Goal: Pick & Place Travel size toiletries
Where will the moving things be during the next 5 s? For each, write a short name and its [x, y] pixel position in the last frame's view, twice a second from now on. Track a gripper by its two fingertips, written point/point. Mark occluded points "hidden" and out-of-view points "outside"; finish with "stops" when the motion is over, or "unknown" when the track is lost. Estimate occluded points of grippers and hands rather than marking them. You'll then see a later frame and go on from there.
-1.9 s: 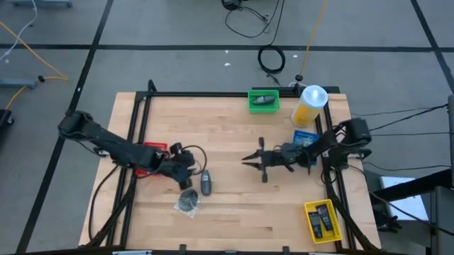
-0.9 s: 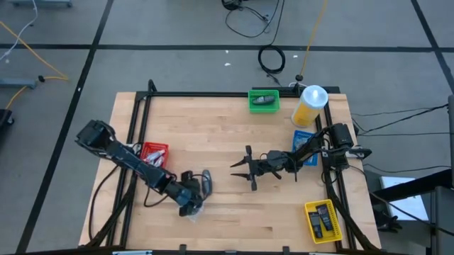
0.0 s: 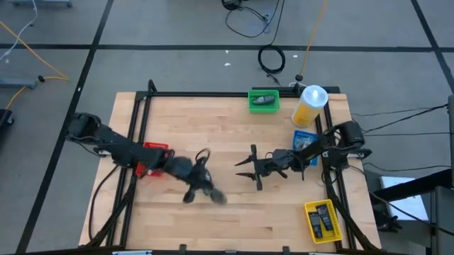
dark round item in clear plastic bag: [218, 196] [231, 175] [233, 175] [260, 164] [286, 154] [302, 147] [303, 145] [303, 146] [303, 148] [302, 149] hidden
robot's left gripper: [214, 188]/[214, 188] [227, 165]/[227, 165] [232, 163]/[232, 163] [233, 141]/[232, 145] [226, 151]/[229, 158] [220, 149]/[225, 156] stops
robot's right gripper: [235, 173]/[234, 165] [239, 175]/[237, 172] [239, 176]/[238, 176] [240, 169]/[240, 168] [279, 145]/[280, 144] [309, 141]/[310, 141] [305, 143]/[306, 143] [300, 147]/[302, 146] [298, 151]/[305, 148] [301, 147]/[306, 143] [304, 149]/[304, 149]

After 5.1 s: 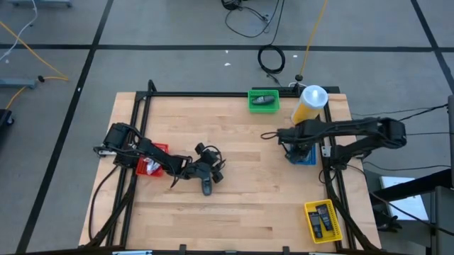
small gray toiletry bottle: [206, 182] [206, 182] [206, 182] [209, 181] [217, 176] [233, 164] [239, 158] hidden hidden hidden [263, 106]
robot's left gripper: [222, 152]/[226, 159] [222, 153]/[226, 159] [214, 151]/[218, 158] [196, 183]/[198, 191] [213, 179]/[214, 187] [230, 166]/[231, 173] [230, 167]/[232, 175] [226, 168]/[228, 175] stops
robot's right gripper: [302, 148]/[302, 148] [300, 145]/[300, 145] [244, 154]/[244, 154] [234, 168]/[233, 164] [237, 179]/[233, 169] [233, 171]/[233, 157] [240, 165]/[244, 155] [246, 143]/[250, 136] [265, 108]/[268, 100] [265, 108]/[265, 100] [268, 105]/[268, 97]

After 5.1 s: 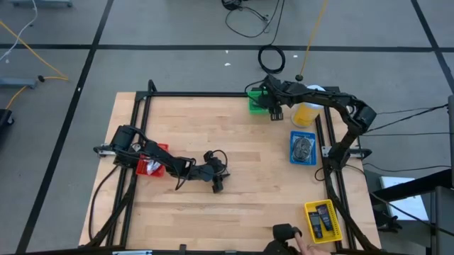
robot's left gripper: [226, 168]/[228, 176] [226, 168]/[228, 176] [226, 168]/[228, 176] [226, 168]/[228, 176] [226, 170]/[228, 177] [225, 169]/[228, 176] [232, 159]/[235, 166] [219, 134]/[224, 142] [197, 128]/[202, 135] [185, 130]/[189, 136] [180, 135]/[183, 141]
robot's right gripper: [269, 106]/[269, 97] [272, 101]/[272, 90] [260, 124]/[260, 116] [257, 111]/[258, 109] [262, 142]/[262, 141] [279, 146]/[279, 145] [282, 151]/[282, 151] [280, 151]/[280, 151] [281, 162]/[281, 162] [285, 157]/[285, 157] [284, 155]/[284, 155]

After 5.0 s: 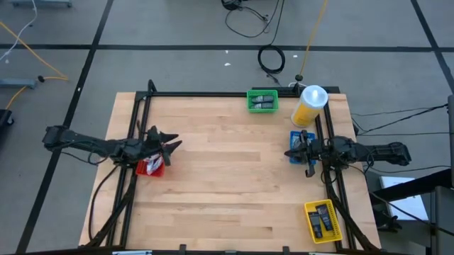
robot's left gripper: [180, 135]/[183, 141] [178, 144]/[178, 145] [178, 145]/[178, 146] [178, 144]/[178, 144] [178, 145]/[178, 146] stops

